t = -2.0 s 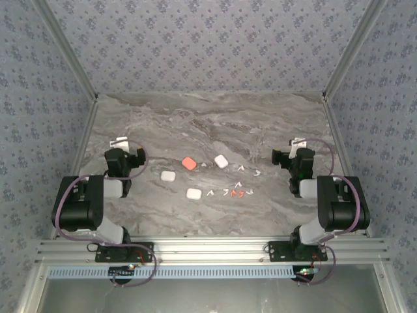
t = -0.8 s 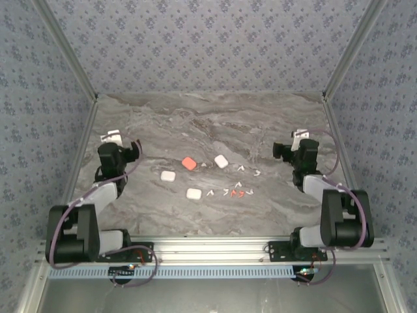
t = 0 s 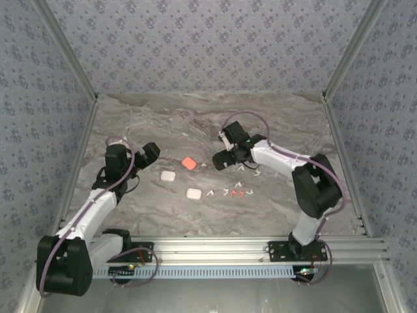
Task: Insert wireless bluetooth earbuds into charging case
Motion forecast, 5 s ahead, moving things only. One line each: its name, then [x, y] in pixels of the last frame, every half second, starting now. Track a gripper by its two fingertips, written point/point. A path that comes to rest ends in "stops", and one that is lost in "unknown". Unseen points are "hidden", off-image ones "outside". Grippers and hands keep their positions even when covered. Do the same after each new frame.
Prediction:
white charging case: hidden hidden hidden hidden [211, 146] [205, 147] [202, 147] [202, 146] [199, 146] [192, 141] [191, 139]
robot's left gripper: [139, 155]/[155, 144] [136, 156]/[152, 144] [135, 157]/[151, 145] [143, 153]/[158, 143] [163, 136]/[172, 134] [187, 139]/[193, 141] [196, 143]/[202, 144] [201, 146]/[204, 147] [200, 143]/[202, 144] [189, 138]/[191, 141] [191, 138]/[193, 142]
robot's right gripper: [218, 162]/[237, 153] [215, 166]/[230, 158] [217, 167]/[227, 161] [219, 165]/[226, 160] [211, 153]/[218, 145] [201, 153]/[207, 143] [200, 154]/[205, 144] [200, 154]/[206, 143] [202, 158]/[215, 135] [210, 149]/[221, 127] [200, 146]/[208, 126]

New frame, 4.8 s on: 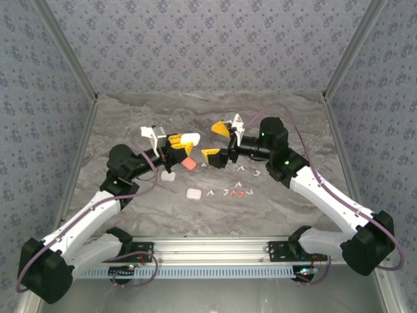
white charging case: [190, 140] [191, 139] [192, 139] [193, 139] [193, 140] [193, 141] [193, 141] [193, 140] [194, 141] [197, 142] [198, 143]
white earbud: [241, 168] [241, 168] [241, 168] [241, 168] [241, 168] [241, 168] [241, 168] [240, 168] hidden [216, 136] [201, 139]
robot's left gripper: [189, 136]/[191, 140] [191, 137]/[193, 141] [192, 137]/[195, 141] [192, 138]/[194, 141] [192, 139]/[195, 143] [192, 140]/[194, 144] [192, 140]/[194, 144] [191, 140]/[194, 144] [193, 140]/[195, 144] [196, 142]/[199, 145] [197, 142]/[200, 146]
robot's right gripper: [202, 150]/[212, 128] [198, 139]/[206, 122] [200, 130]/[209, 114] [223, 118]/[237, 108] [238, 146]/[249, 145] [240, 163]/[248, 163] [240, 165]/[246, 165] [238, 167]/[242, 167] [230, 142]/[234, 141] [216, 131]/[220, 128] [199, 138]/[202, 133]

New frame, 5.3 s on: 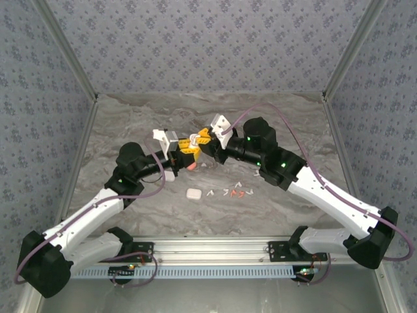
robot's right gripper: [196, 138]/[199, 133] [195, 140]/[198, 135] [193, 150]/[199, 137] [237, 118]/[249, 112] [255, 154]/[266, 155] [255, 167]/[264, 169] [255, 170]/[261, 172] [256, 171]/[260, 171] [255, 157]/[260, 157] [240, 139]/[245, 137] [222, 131]/[226, 127]

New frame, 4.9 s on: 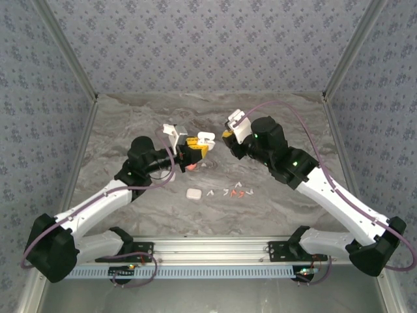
white charging case: [206, 141] [206, 140] [206, 140] [206, 140] [207, 138] [206, 137] [206, 137] [208, 139] [209, 140] [216, 133] [219, 138]
robot's left gripper: [205, 140]/[207, 143] [206, 139]/[208, 142] [206, 139]/[208, 142] [206, 139]/[208, 142] [207, 137]/[208, 140] [206, 136]/[208, 139] [206, 135]/[208, 139] [207, 137]/[209, 140] [207, 138]/[209, 141] [216, 129]/[219, 130] [222, 137]/[224, 136]
robot's right gripper: [224, 132]/[229, 128] [216, 132]/[220, 127] [213, 134]/[217, 130] [208, 138]/[213, 131] [207, 135]/[218, 122] [222, 130]/[237, 115] [205, 143]/[213, 130] [207, 147]/[215, 131] [220, 136]/[238, 123] [242, 129]/[266, 124] [244, 132]/[268, 128]

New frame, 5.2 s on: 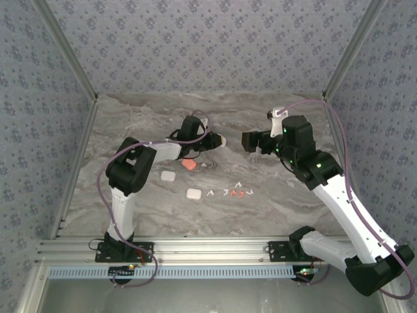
coral charging case: [189, 163] [189, 163] [189, 163] [189, 163] [189, 163] hidden hidden hidden [210, 142] stops
robot's left gripper: [221, 139]/[223, 138] [216, 141]/[220, 139] [204, 139]/[215, 135] [157, 132]/[174, 125] [129, 144]/[147, 132] [129, 148]/[146, 136] [130, 150]/[147, 139] [151, 135]/[166, 130] [188, 136]/[195, 138] [206, 141]/[210, 143] [208, 143]/[210, 144]
robot's right gripper: [245, 132]/[270, 129] [248, 132]/[273, 129] [248, 134]/[273, 130] [214, 155]/[236, 147] [187, 165]/[205, 154] [186, 168]/[199, 159] [187, 168]/[194, 162] [202, 151]/[209, 144] [211, 148]/[218, 140] [208, 150]/[214, 141] [207, 151]/[215, 140]

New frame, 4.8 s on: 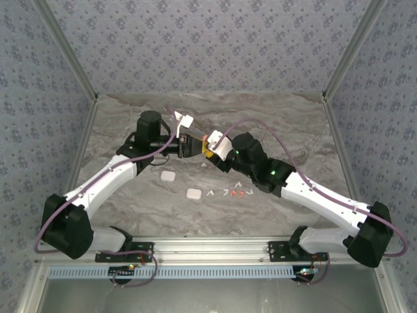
coral charging case: [209, 143] [210, 139] [211, 139] [212, 138] [211, 138] [202, 138] stops
robot's left gripper: [208, 143]/[210, 144] [208, 138]/[209, 139] [210, 138]/[211, 140] [211, 137]/[212, 140] [210, 138]/[212, 141] [200, 139]/[202, 142] stops
robot's right gripper: [207, 150]/[214, 141] [212, 155]/[227, 132] [221, 142]/[234, 127] [220, 137]/[229, 127] [223, 129]/[234, 120] [238, 145]/[249, 141] [234, 182]/[244, 181] [230, 190]/[238, 189] [228, 191]/[235, 189] [229, 192]/[234, 191] [230, 184]/[233, 183]

